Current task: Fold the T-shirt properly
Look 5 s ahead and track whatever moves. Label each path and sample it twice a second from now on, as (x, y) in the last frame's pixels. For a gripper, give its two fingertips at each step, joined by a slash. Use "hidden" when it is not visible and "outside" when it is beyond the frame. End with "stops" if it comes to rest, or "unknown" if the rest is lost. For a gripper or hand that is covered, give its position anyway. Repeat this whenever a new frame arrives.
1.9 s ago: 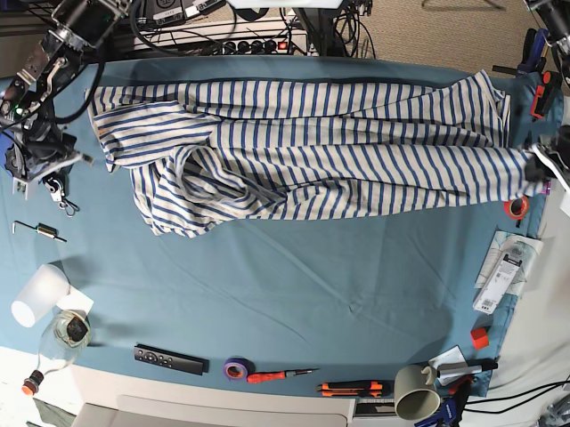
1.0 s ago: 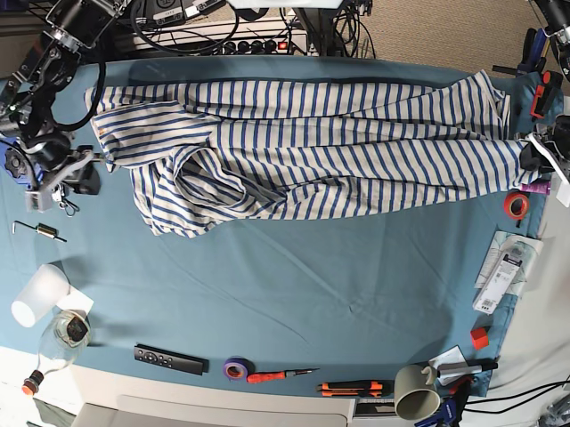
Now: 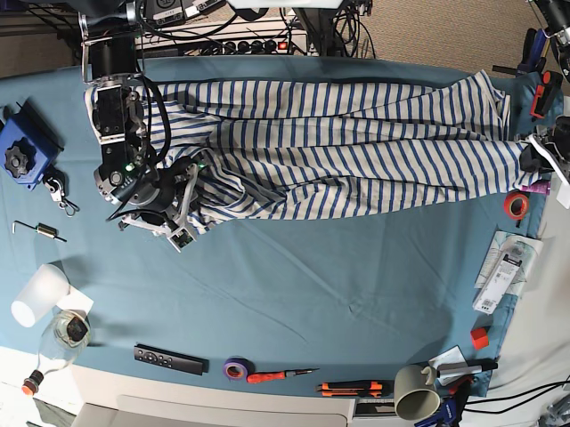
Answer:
blue and white striped T-shirt: (292, 147) (292, 147) (292, 147) (292, 147) (296, 155) (297, 158) (297, 158) (297, 158) (296, 156) (290, 152) (282, 147)
robot's left gripper: (525, 172)/(523, 172) (525, 172)/(523, 172) (525, 174)/(523, 173) (525, 174)/(523, 173) (525, 175)/(523, 175) (525, 175)/(523, 175) (525, 175)/(523, 175) (525, 175)/(523, 175) (525, 175)/(523, 175) (523, 167)/(521, 166) (510, 146)/(508, 145)
robot's right gripper: (189, 198)/(177, 206) (172, 216)/(171, 216) (210, 187)/(203, 192) (208, 164)/(195, 175) (196, 188)/(193, 190) (193, 195)/(190, 197) (196, 193)/(184, 200) (182, 211)/(180, 212) (155, 225)/(154, 225) (127, 214)/(126, 214) (92, 176)/(91, 176)

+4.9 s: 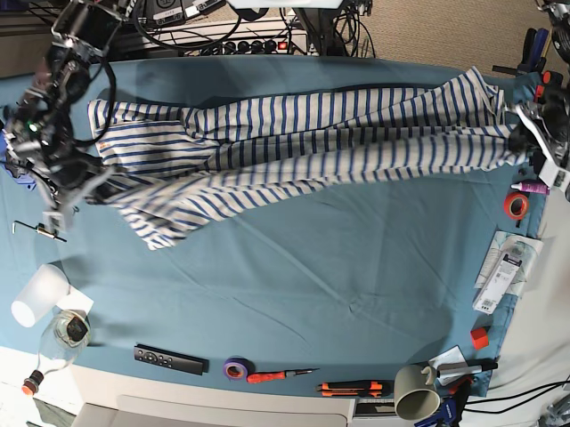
blue and white striped T-shirt: (283, 148) (276, 142) (276, 142) (276, 143) (275, 143) (274, 143) (273, 142) (274, 145) (253, 148) (233, 151) (222, 153)
robot's left gripper: (513, 151)/(511, 150) (496, 138)/(493, 137) (506, 126)/(486, 120) (511, 135)/(490, 131) (501, 130)/(483, 129) (468, 133)/(451, 131) (460, 132)/(455, 131) (488, 157)/(483, 155) (374, 142)/(369, 137) (293, 151)/(288, 146) (254, 163)/(249, 158)
robot's right gripper: (101, 188)/(100, 188) (85, 149)/(84, 149) (101, 129)/(87, 128) (101, 142)/(87, 142) (95, 142)/(81, 141) (95, 144)/(81, 143) (95, 146)/(81, 145) (95, 147)/(81, 146) (89, 148)/(75, 147) (85, 146)/(70, 145) (85, 146)/(70, 145)

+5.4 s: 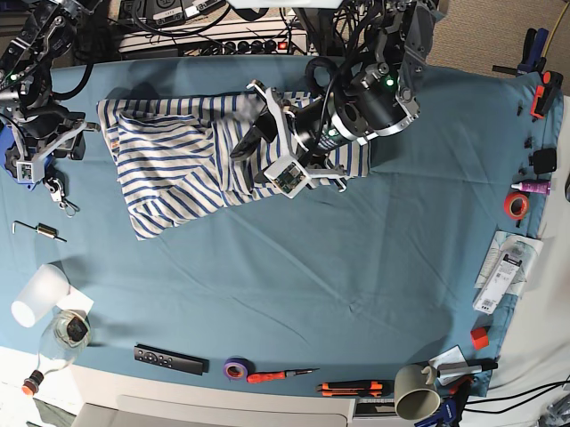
blue and white striped T-shirt: (222, 153) (222, 153) (222, 153) (222, 153) (222, 153) (222, 153) (222, 153) (226, 153) (233, 152) (247, 152) (265, 152)
robot's left gripper: (254, 180)/(234, 158) (290, 158)/(289, 157) (331, 150)/(330, 149) (330, 132)/(328, 132) (329, 135)/(328, 134) (329, 135)/(328, 134) (329, 135)/(327, 134) (328, 138)/(327, 137) (328, 138)/(327, 137) (326, 137)/(325, 137) (312, 142)/(311, 142)
robot's right gripper: (85, 146)/(70, 145) (83, 152)/(69, 151) (90, 161)/(76, 160) (89, 164)/(75, 164) (85, 179)/(71, 178) (108, 161)/(83, 164) (137, 173)/(117, 170) (146, 166)/(127, 162) (161, 165)/(158, 165) (180, 200)/(178, 201) (251, 185)/(249, 187)

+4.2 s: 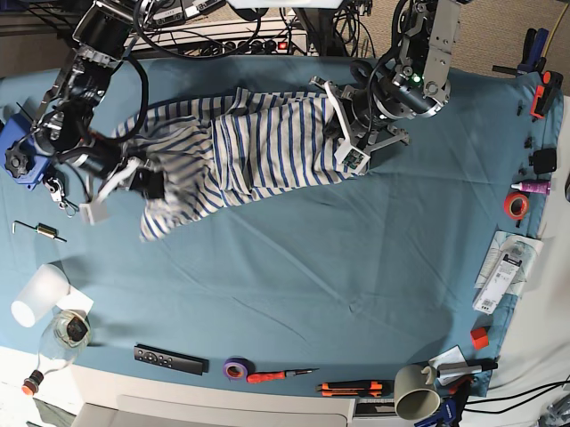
blue and white striped T-shirt: (236, 151) (254, 152) (272, 152) (288, 152) (293, 146) stops
robot's left gripper: (328, 138)/(327, 137) (310, 136)/(309, 135) (338, 146)/(337, 145) (426, 139)/(424, 139) (427, 139)/(426, 139) (433, 139)/(432, 138) (408, 148)/(407, 147) (366, 173)/(364, 172) (292, 181)/(291, 180) (290, 214)/(289, 213) (287, 187)/(286, 186)
robot's right gripper: (168, 185)/(165, 185) (208, 198)/(206, 200) (253, 188)/(252, 190) (301, 171)/(299, 174) (332, 136)/(330, 139) (369, 149)/(366, 160) (272, 251)/(263, 258) (157, 214)/(148, 216) (129, 181)/(120, 182) stops

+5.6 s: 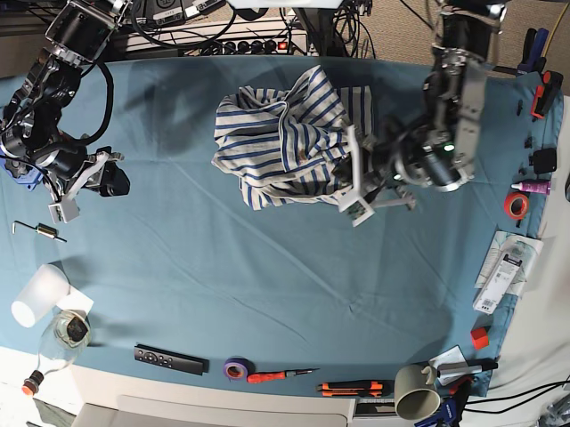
blue and white striped T-shirt: (295, 141) (294, 141) (292, 136) (290, 131) stops
robot's left gripper: (334, 176)/(333, 175) (328, 177)/(327, 176) (284, 188)/(283, 187) (282, 181)/(281, 180) (269, 147)/(268, 145) (316, 142)/(315, 140) (344, 133)/(344, 132) (348, 128)/(348, 127) (334, 179)/(334, 178) (295, 182)/(281, 160) (283, 182)/(268, 159)
robot's right gripper: (129, 181)/(120, 183) (131, 185)/(122, 187) (131, 185)/(123, 187) (132, 185)/(123, 187) (132, 185)/(123, 187) (131, 188)/(123, 190) (131, 188)/(123, 190) (163, 183)/(155, 187) (167, 183)/(159, 187) (179, 179)/(171, 183) (166, 178)/(158, 181)

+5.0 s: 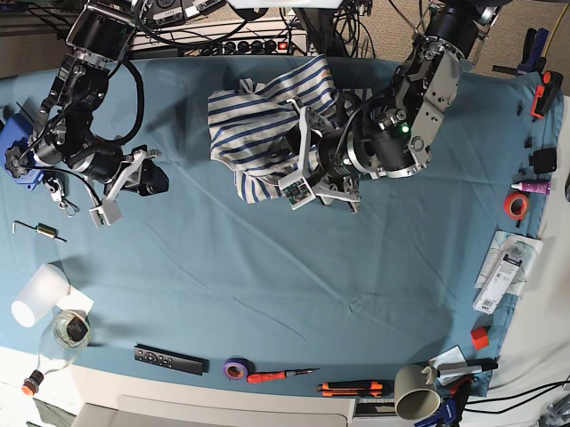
robot's left gripper: (283, 182)/(268, 159) (276, 161)/(275, 159) (287, 155)/(286, 154) (299, 121)/(298, 119) (319, 79)/(318, 77) (363, 77)/(362, 76) (365, 107)/(363, 106) (346, 132)/(328, 119) (334, 135)/(316, 125) (347, 136)/(328, 127) (337, 136)/(320, 128)
robot's right gripper: (166, 178)/(158, 181) (166, 179)/(158, 182) (166, 183)/(157, 185) (166, 185)/(157, 187) (165, 189)/(156, 192) stops

